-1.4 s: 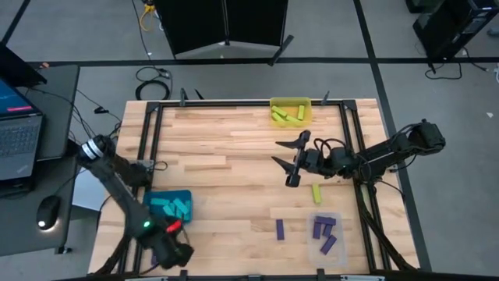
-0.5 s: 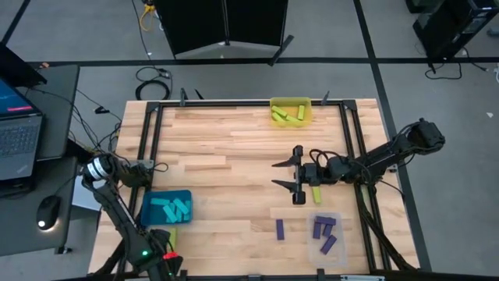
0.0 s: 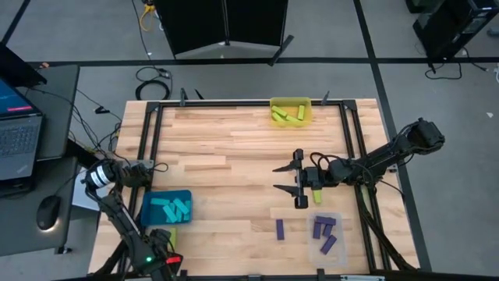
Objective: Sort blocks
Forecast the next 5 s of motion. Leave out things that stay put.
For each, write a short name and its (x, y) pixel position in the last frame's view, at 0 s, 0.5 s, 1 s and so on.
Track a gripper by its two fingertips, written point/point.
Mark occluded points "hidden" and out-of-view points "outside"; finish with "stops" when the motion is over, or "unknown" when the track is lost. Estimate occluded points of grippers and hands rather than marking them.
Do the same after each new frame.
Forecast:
purple block: hidden hidden hidden hidden hidden hidden hidden (262, 204) (313, 200) (325, 224) (320, 254)
robot's left gripper: (147, 255)/(163, 261) (150, 257)/(164, 262) (154, 257)/(163, 261) (157, 257)/(165, 261) (157, 259)/(163, 261) (156, 264)/(161, 267) (194, 244)/(199, 247) (260, 202)/(264, 207) (312, 200)/(315, 205) (325, 215)/(327, 223) (319, 209)/(323, 222)
robot's right gripper: (273, 186)/(272, 171) (273, 185)/(273, 171) (273, 185)/(273, 171) (273, 185)/(273, 171) (273, 185)/(273, 171) (273, 185)/(273, 171) (277, 187)/(275, 172) (301, 176)/(298, 160) (354, 150)/(350, 132) (348, 154)/(345, 137) (346, 156)/(342, 139)

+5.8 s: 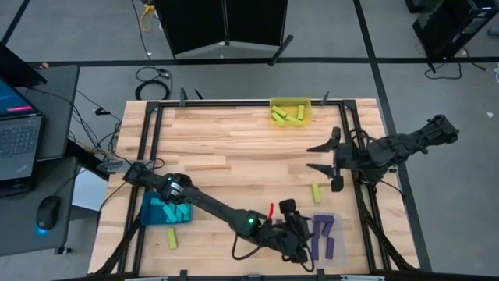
yellow-green block: (317, 194) (317, 194) (317, 194) (317, 194) (316, 194) (315, 194) (312, 191) (304, 177) hidden (293, 112) hidden
robot's left gripper: (312, 219)/(315, 233) (307, 218)/(310, 232) (274, 202)/(276, 215) (254, 193)/(255, 206) (252, 184)/(253, 196) (243, 170)/(244, 182) (226, 156)/(228, 168) (227, 148)/(229, 160) (227, 150)/(229, 160) (226, 157)/(229, 167) (218, 180)/(221, 191)
robot's right gripper: (306, 165)/(306, 152) (314, 156)/(318, 146) (315, 174)/(322, 166) (312, 184)/(322, 175) (308, 191)/(319, 185) (309, 192)/(317, 187) (307, 188)/(312, 186) (291, 155)/(296, 152) (291, 96)/(297, 94) (290, 88)/(297, 86) (266, 106)/(274, 98)

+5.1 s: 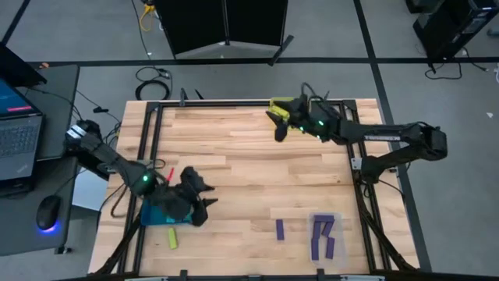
robot's left gripper: (215, 187)/(219, 198) (188, 221)/(196, 229) (174, 246)/(184, 251) (166, 248)/(177, 252) (164, 241)/(178, 244) (165, 242)/(182, 246) (168, 241)/(183, 244) (171, 241)/(182, 244) (173, 241)/(184, 244) (170, 238)/(187, 242) (172, 238)/(187, 241)
robot's right gripper: (266, 111)/(273, 102) (280, 131)/(287, 121) (279, 138)/(285, 128) (279, 149)/(283, 138) (280, 157)/(282, 146) stops

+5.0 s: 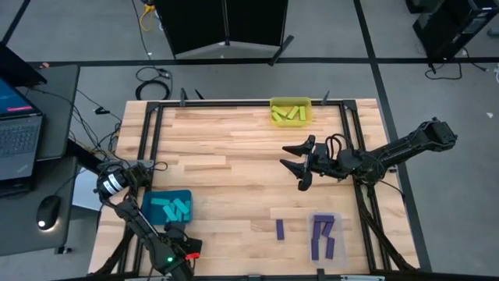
yellow-green block: hidden hidden hidden hidden hidden hidden (199, 233) (212, 228) (239, 203) (265, 168) (276, 132)
robot's left gripper: (172, 238)/(188, 241) (172, 238)/(188, 240) (175, 238)/(186, 240) (177, 239)/(185, 240) (178, 240)/(184, 241) (180, 241)/(186, 243) (185, 243)/(191, 245) (205, 235)/(211, 239) (234, 206)/(238, 211) (257, 169)/(261, 175) (274, 134)/(277, 140)
robot's right gripper: (280, 160)/(282, 148) (279, 162)/(281, 150) (279, 162)/(281, 150) (279, 162)/(281, 150) (279, 162)/(281, 150) (280, 162)/(282, 150) (280, 162)/(282, 150) (280, 160)/(282, 148) (280, 154)/(283, 140) (300, 138)/(305, 121) (309, 137)/(315, 120)

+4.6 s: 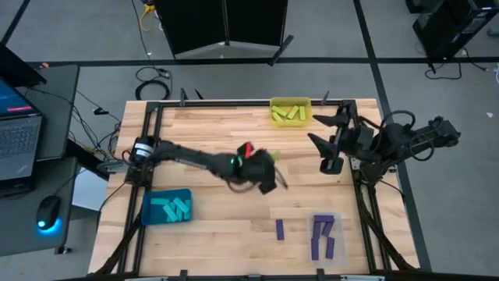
yellow-green block: (272, 158) (278, 123) (282, 103) (287, 103) (287, 116) stops
robot's left gripper: (264, 160)/(268, 166) (274, 124)/(277, 129) (278, 105)/(281, 109) (282, 106)/(286, 110) (277, 102)/(285, 112) (263, 97)/(269, 110) (225, 136)/(225, 151) (206, 173)/(199, 190) (200, 191)/(189, 208) stops
robot's right gripper: (307, 133)/(312, 116) (311, 140)/(316, 123) (310, 139)/(316, 123) (311, 140)/(317, 124) (306, 147)/(313, 132) (278, 177)/(283, 164) (261, 210)/(267, 199) (268, 219)/(280, 211) (270, 226)/(283, 221) stops

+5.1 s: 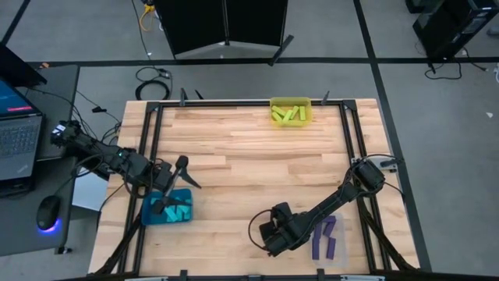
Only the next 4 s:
robot's left gripper: (201, 188)/(192, 206) (201, 186)/(193, 204) (202, 183)/(194, 201) (202, 183)/(195, 201) (202, 182)/(196, 199) (203, 167)/(202, 178) (207, 160)/(207, 160) (186, 143)/(186, 143) (195, 154)/(195, 154)
robot's right gripper: (274, 226)/(287, 222) (278, 225)/(283, 223) (269, 218)/(274, 215) (304, 230)/(308, 225) (318, 236)/(330, 226) (294, 215)/(301, 205) (259, 204)/(259, 204) (269, 187)/(269, 187) (304, 176)/(304, 176)

